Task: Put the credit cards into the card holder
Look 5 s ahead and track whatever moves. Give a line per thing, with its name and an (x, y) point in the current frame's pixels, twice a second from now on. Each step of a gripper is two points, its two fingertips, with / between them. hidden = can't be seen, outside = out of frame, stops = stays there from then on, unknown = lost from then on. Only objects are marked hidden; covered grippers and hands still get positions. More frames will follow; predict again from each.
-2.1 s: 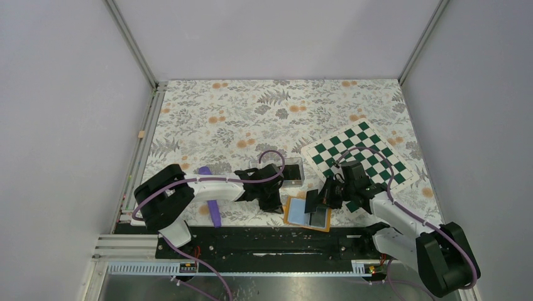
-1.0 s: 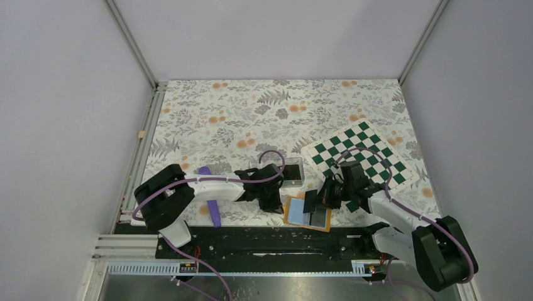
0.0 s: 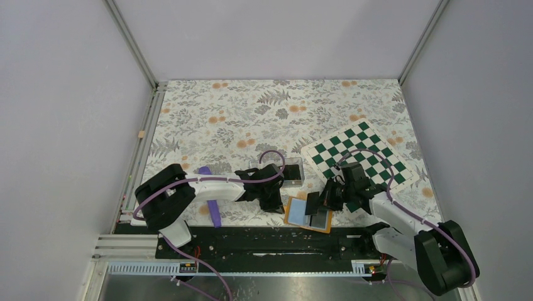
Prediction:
robot's left gripper: (282, 212)/(283, 211) (281, 211)/(282, 210) (282, 211)/(282, 211) (269, 208)/(286, 205) (278, 207)/(296, 205) (279, 200)/(297, 198) (281, 211)/(284, 211) stops

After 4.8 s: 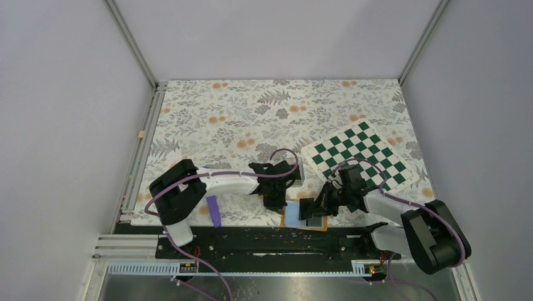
orange card holder: (304, 215) (305, 215) (306, 216) (306, 217) (310, 218) (314, 219) (311, 219) (305, 204) stops
black credit card: (306, 209) (307, 212) (308, 214) (309, 215) (307, 216) (306, 217) (300, 217) (295, 208) stops
robot's right gripper: (306, 212)/(306, 212) (306, 216)/(306, 216) (307, 219)/(307, 219) (306, 219)/(306, 219) (301, 214)/(312, 219) (301, 220)/(310, 223) (292, 222)/(304, 227) (284, 203)/(300, 205) (292, 204)/(311, 203) (307, 193)/(327, 195) (307, 193)/(323, 196)

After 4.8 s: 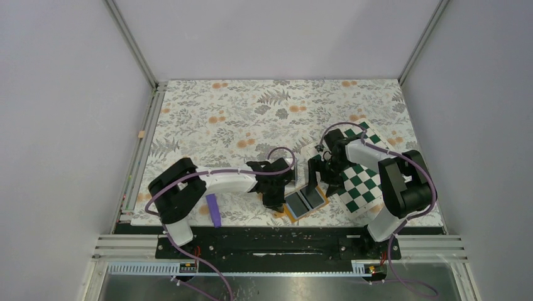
robot's left gripper: (282, 211)/(282, 210) (282, 210)/(282, 210) (287, 209)/(287, 209) (288, 203)/(294, 204) (275, 196)/(287, 198) (273, 201)/(283, 201) (283, 202)/(286, 202) (289, 204)/(293, 203) stops
robot's right gripper: (307, 193)/(325, 196) (305, 196)/(318, 199) (302, 202)/(312, 206) (295, 203)/(306, 206) (292, 204)/(303, 207) (291, 202)/(299, 204) (294, 210)/(296, 210) (294, 210)/(297, 210) (293, 209)/(297, 210) (293, 207)/(297, 209) (294, 207)/(294, 207)

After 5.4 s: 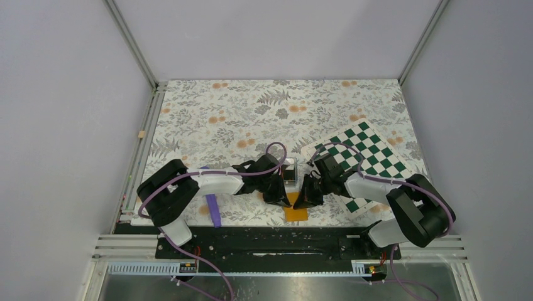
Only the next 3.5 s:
robot's left gripper: (289, 205)/(289, 204) (290, 205)/(290, 205) (291, 205)/(291, 205) (292, 206)/(292, 206) (281, 205)/(295, 204) (244, 157)/(260, 154) (186, 156)/(209, 150) (179, 151)/(201, 147)
robot's right gripper: (294, 207)/(294, 207) (294, 205)/(294, 205) (293, 205)/(295, 206) (295, 206)/(295, 206) (295, 202)/(306, 204) (321, 172)/(343, 175) (346, 165)/(369, 166) (350, 146)/(372, 149)

